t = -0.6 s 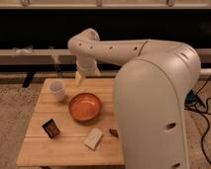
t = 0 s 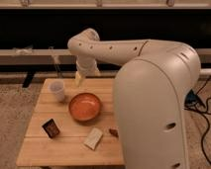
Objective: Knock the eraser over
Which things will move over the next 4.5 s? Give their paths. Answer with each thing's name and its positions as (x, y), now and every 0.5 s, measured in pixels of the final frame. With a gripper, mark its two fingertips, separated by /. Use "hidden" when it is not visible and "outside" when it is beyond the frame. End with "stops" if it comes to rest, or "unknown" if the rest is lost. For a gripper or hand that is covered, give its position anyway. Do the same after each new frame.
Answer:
black eraser: (51, 129) (51, 129) (51, 129) (51, 129) (51, 129) (51, 129) (51, 129) (54, 132) (62, 144) (62, 145)
robot's right gripper: (78, 87)/(97, 76) (78, 87)/(97, 76) (78, 87)/(97, 76) (78, 87)/(97, 76) (66, 94)/(85, 80) (46, 107)/(64, 91) (46, 116)/(62, 99) (51, 126)/(68, 109) (60, 128)/(77, 113) (61, 126)/(78, 110)

